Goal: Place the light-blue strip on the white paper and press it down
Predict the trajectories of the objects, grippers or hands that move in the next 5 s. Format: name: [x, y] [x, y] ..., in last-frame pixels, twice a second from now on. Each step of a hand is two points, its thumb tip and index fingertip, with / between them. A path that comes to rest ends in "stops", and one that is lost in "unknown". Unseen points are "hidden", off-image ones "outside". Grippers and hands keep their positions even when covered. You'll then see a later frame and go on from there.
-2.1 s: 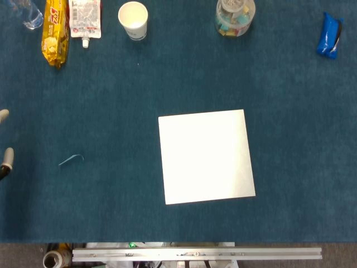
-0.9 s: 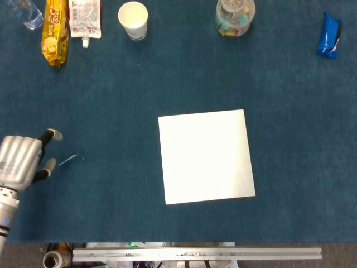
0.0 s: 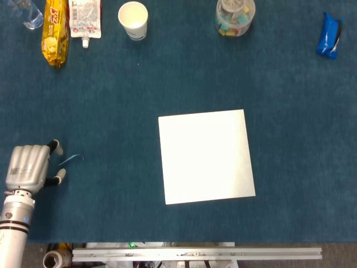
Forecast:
light-blue strip: [72, 158] [72, 158] [72, 158] [72, 158] [70, 157] [72, 155] [104, 145] [142, 146] hidden hidden hidden
left robot hand: [64, 170]/[61, 154] [69, 168]/[63, 156] [67, 166]/[61, 157] [69, 165]/[64, 158] [66, 160]/[64, 157] [67, 159]/[65, 155] [99, 147]/[99, 143] [136, 147]/[137, 143] [160, 142]/[163, 140] [169, 138]/[172, 136] [172, 138]/[178, 133]

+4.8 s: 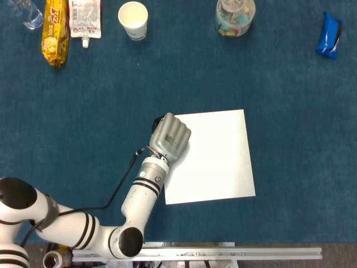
left robot hand: [170, 137]/[173, 135] [174, 139]/[185, 130] [168, 137]/[183, 126] [151, 131]/[167, 115] [120, 133]/[134, 112] [88, 142]/[100, 124] [80, 143]/[92, 123] [80, 145]/[92, 123] [81, 147]/[93, 124] stops
right robot hand: outside outside outside outside [340, 114]/[314, 87] [267, 113]/[236, 104] [225, 125]/[196, 118] [208, 133]/[178, 120] [196, 141]/[167, 129] [195, 145]/[180, 146] [194, 142]/[181, 143]

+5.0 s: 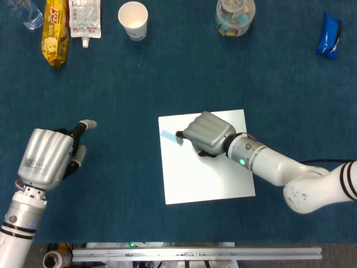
light-blue strip: [172, 137] [174, 138] [182, 143] [182, 143] stops
right robot hand: [194, 142]/[181, 143] [195, 140]/[182, 141] [200, 142]/[189, 143] [198, 144]/[186, 144] [196, 144]/[185, 145] [197, 142]/[185, 143] [195, 143]/[183, 143] [197, 145]/[186, 145] [202, 146]/[190, 147] [203, 146]/[191, 146] [204, 143]/[192, 144]

